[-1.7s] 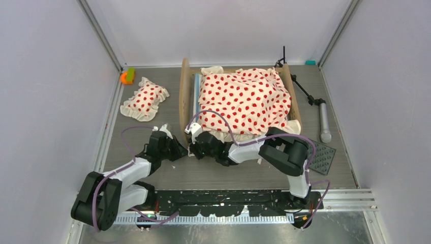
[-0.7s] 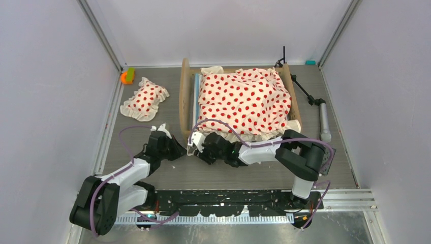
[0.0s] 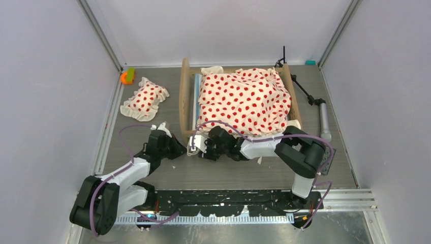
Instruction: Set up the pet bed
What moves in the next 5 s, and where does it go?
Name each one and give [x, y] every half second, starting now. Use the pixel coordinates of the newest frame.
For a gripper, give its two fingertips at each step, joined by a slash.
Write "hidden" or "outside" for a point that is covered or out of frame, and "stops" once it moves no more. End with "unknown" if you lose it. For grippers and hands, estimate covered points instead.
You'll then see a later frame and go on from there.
robot's left gripper: [187, 150]/[187, 150] [187, 149]/[187, 149] [187, 149]/[187, 149] [182, 151]/[182, 150] [176, 146]/[177, 146] [173, 142]/[176, 141] [182, 151]/[190, 148] [181, 149]/[190, 147] [183, 148]/[191, 146] [187, 147]/[187, 147] [181, 145]/[183, 145]
robot's right gripper: [203, 155]/[204, 148] [199, 152]/[199, 144] [197, 149]/[197, 149] [203, 152]/[203, 152] [213, 153]/[213, 153] [214, 151]/[214, 151] [212, 151]/[212, 151] stops

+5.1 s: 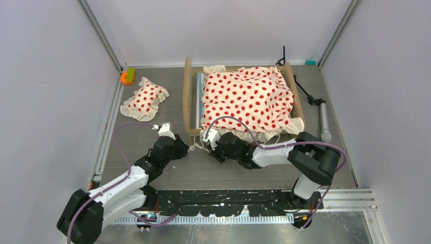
robot's left gripper: [183, 147]/[187, 146] [184, 148]/[191, 147] [186, 152]/[190, 151] [186, 151]/[189, 150] [187, 152]/[188, 152] [177, 152]/[178, 152] [166, 144]/[167, 144] [161, 136]/[161, 136] [159, 136]/[159, 135] [155, 139]/[164, 136] [161, 133]/[171, 130]
robot's right gripper: [210, 152]/[210, 152] [209, 152]/[209, 152] [208, 153]/[208, 153] [208, 153]/[208, 153] [207, 152]/[207, 152] [208, 147]/[208, 147] [216, 140]/[216, 140] [227, 137]/[227, 137] [229, 138]/[229, 137] [218, 143]/[226, 139] [227, 144]/[238, 140]

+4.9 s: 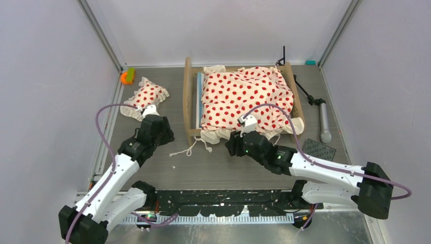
robot's left gripper: [162, 136]/[172, 133] [138, 114]/[154, 104] [136, 97]/[151, 89] [135, 102]/[151, 95] [135, 102]/[150, 96] [134, 103]/[149, 96] [134, 103]/[149, 96] [134, 103]/[149, 96] [134, 103]/[149, 96] [134, 103]/[149, 96] [141, 102]/[144, 100]
robot's right gripper: [226, 143]/[236, 140] [236, 145]/[251, 141] [241, 140]/[257, 137] [221, 112]/[236, 109] [203, 112]/[217, 109] [209, 113]/[209, 113] [198, 113]/[202, 112] [211, 103]/[221, 102] [249, 102]/[256, 104] [252, 94]/[261, 97] [254, 92]/[263, 95]

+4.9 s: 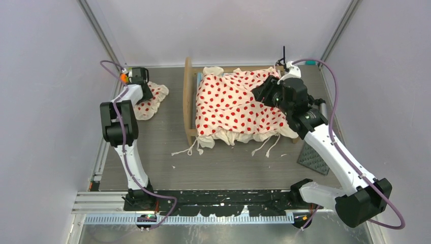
small red-dotted frilled pillow: [145, 98] [146, 89] [194, 70] [256, 105] [245, 108] [236, 109] [233, 103] [225, 85] [212, 85] [204, 92] [203, 91]
robot's left gripper: [139, 102]/[147, 99] [142, 92]/[142, 92] [181, 71]/[182, 71] [242, 92]/[243, 95] [223, 82]/[235, 101] [182, 87]/[202, 102] [173, 116]/[191, 130] [164, 118]/[183, 132] [150, 121]/[172, 130] [148, 123]/[170, 131] [148, 126]/[170, 132]
robot's right gripper: [254, 90]/[263, 93] [260, 97]/[269, 98] [271, 100]/[281, 102] [280, 109]/[290, 111] [274, 109]/[287, 111] [243, 108]/[255, 102] [231, 115]/[240, 104] [233, 92]/[233, 92] [209, 77]/[209, 77] [197, 84]/[206, 85] [214, 80]/[229, 81]

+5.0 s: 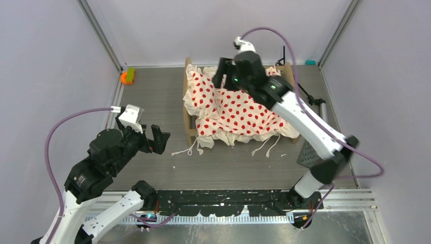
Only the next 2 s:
robot's left gripper: [148, 126]/[170, 132] [144, 144]/[164, 147] [216, 110]/[230, 116] [227, 120]/[238, 125] [217, 107]/[233, 115]
robot's right gripper: [213, 79]/[228, 80] [259, 111]/[275, 115] [243, 75]/[250, 81] [249, 74]/[255, 80] [261, 65]/[269, 71]

